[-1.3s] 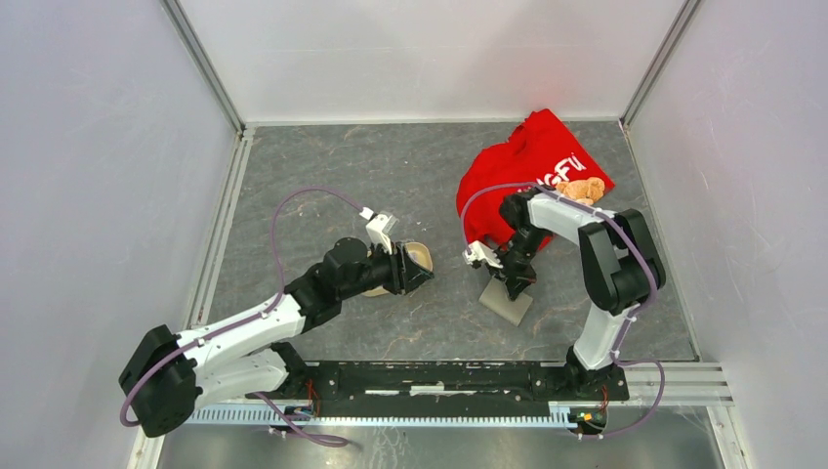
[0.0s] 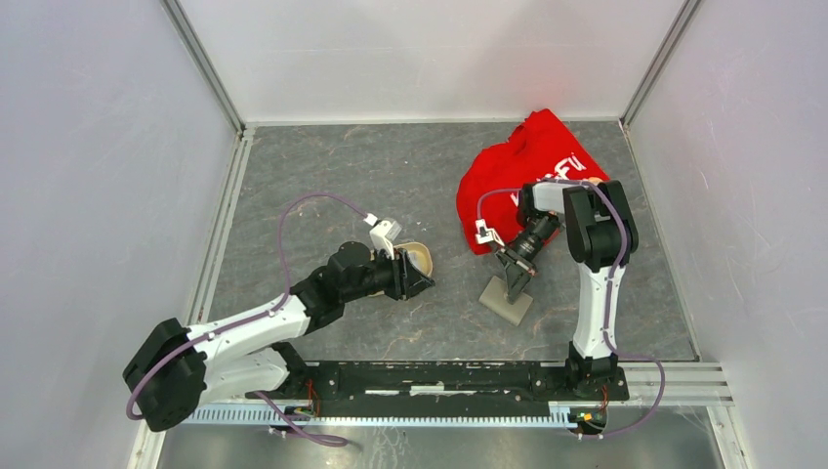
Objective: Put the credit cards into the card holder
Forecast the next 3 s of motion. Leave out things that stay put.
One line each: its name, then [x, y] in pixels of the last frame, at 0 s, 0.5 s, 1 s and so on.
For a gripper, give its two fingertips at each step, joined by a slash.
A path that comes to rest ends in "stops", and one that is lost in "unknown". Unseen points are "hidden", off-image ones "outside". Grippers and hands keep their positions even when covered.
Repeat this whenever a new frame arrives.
grey card holder: [506, 301] [501, 285] [498, 274] stops
robot's left gripper: [426, 279]/[433, 282] [428, 280]/[435, 283] [407, 257]/[428, 268] [390, 204]/[420, 215] [389, 206]/[418, 220] stops
robot's right gripper: [510, 300]/[510, 300] [507, 291]/[506, 287] [525, 254]/[535, 220] [555, 190]/[597, 166] stops

